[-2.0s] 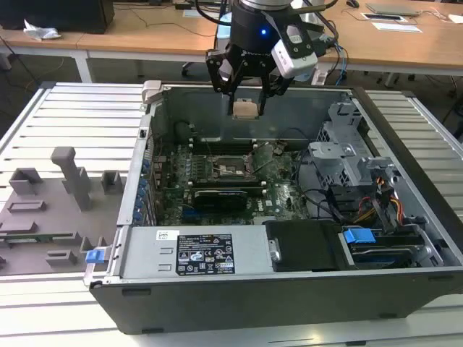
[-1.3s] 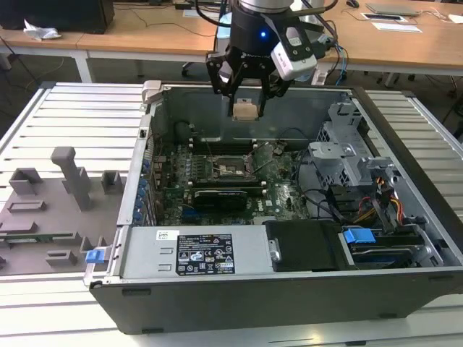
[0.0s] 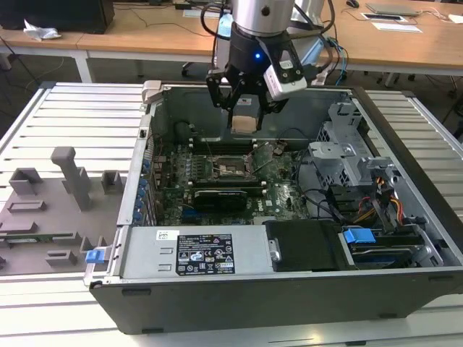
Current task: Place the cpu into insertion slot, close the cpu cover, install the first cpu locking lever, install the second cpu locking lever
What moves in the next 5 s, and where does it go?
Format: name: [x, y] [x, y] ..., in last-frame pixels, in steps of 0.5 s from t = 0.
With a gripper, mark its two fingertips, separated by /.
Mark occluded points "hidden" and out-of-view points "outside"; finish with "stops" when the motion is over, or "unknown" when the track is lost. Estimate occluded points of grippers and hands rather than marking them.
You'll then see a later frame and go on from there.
square silver CPU: [244, 125] [244, 128] [244, 129] [245, 130] [246, 131] [246, 132] [246, 133] [247, 134] [246, 135] [246, 138] [245, 142]
gripper: [257, 128]/[232, 126] [257, 133]/[233, 130] [257, 134]/[234, 129] [258, 135]/[235, 129] [258, 136]/[236, 129] [259, 137]/[237, 129] [259, 139]/[238, 129] [259, 140]/[239, 130] [259, 142]/[241, 131] [258, 146]/[241, 133] [258, 150]/[242, 136]

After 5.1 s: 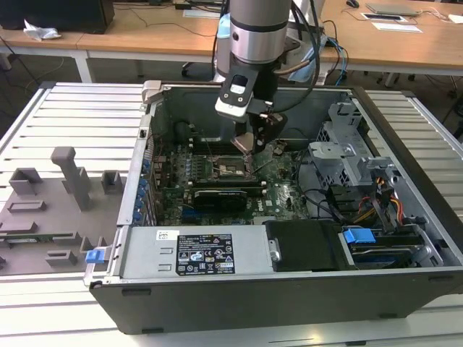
square silver CPU: [245, 143] [245, 147] [245, 150] [245, 152] [246, 154] [246, 156] [245, 157] [243, 159] [242, 161] [240, 162] [237, 163]
gripper: [257, 150]/[242, 137] [256, 155]/[243, 141] [255, 160]/[245, 145] [255, 161]/[246, 146] [254, 163]/[248, 147] [252, 167]/[248, 151] [248, 168]/[245, 152] [246, 169]/[243, 154] [244, 169]/[241, 154] [240, 170]/[238, 155] [238, 171]/[235, 157]

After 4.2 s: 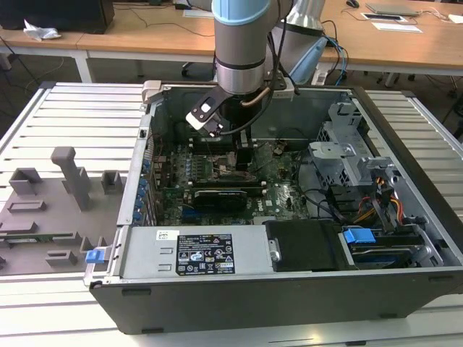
square silver CPU: [241, 161] [239, 162] [236, 163] [235, 163] [234, 164] stops
gripper: [242, 169]/[239, 154] [240, 171]/[237, 155] [237, 172]/[235, 157] [236, 172]/[234, 157] [234, 173]/[232, 158] [234, 174]/[231, 159] [233, 175]/[232, 160] stops

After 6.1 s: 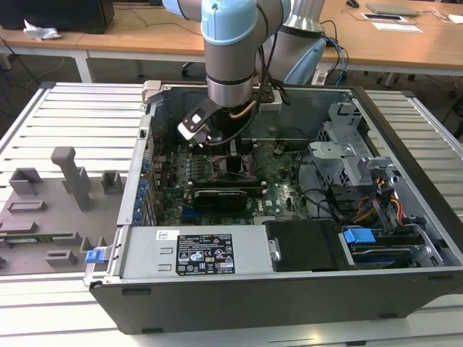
gripper: [234, 176]/[232, 158] [234, 176]/[232, 158] [234, 175]/[232, 158] [234, 173]/[233, 162] [233, 169]/[233, 166] [233, 168]/[233, 167] [233, 168]/[233, 168] [233, 167]/[233, 167] [234, 160]/[234, 160] [235, 153]/[235, 153] [235, 153]/[235, 153]

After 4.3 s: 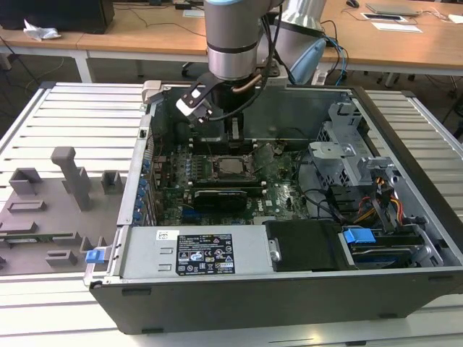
gripper: [235, 155]/[235, 155] [235, 153]/[235, 153] [235, 153]/[235, 153] [235, 153]/[235, 153] [235, 153]/[235, 153] [235, 149]/[235, 149] [237, 146]/[237, 146] [247, 147]/[247, 146] [263, 147]/[263, 147] [276, 148]/[276, 147] [285, 150]/[285, 149]

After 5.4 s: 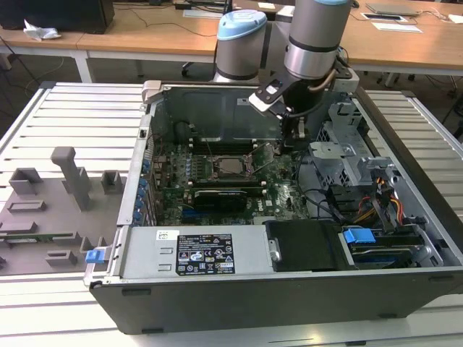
metal CPU socket cover: [262, 157] [262, 157] [262, 157] [262, 157] [261, 157] [259, 155] [255, 154] [250, 154] [246, 157] [241, 160] [236, 163]
gripper: [285, 153]/[285, 153] [284, 155]/[284, 155] [283, 155]/[283, 155] [282, 155]/[282, 155] [277, 155]/[277, 154] [271, 154]/[271, 153] [269, 153]/[269, 153] [265, 152]/[265, 152] [259, 152]/[259, 152] stops

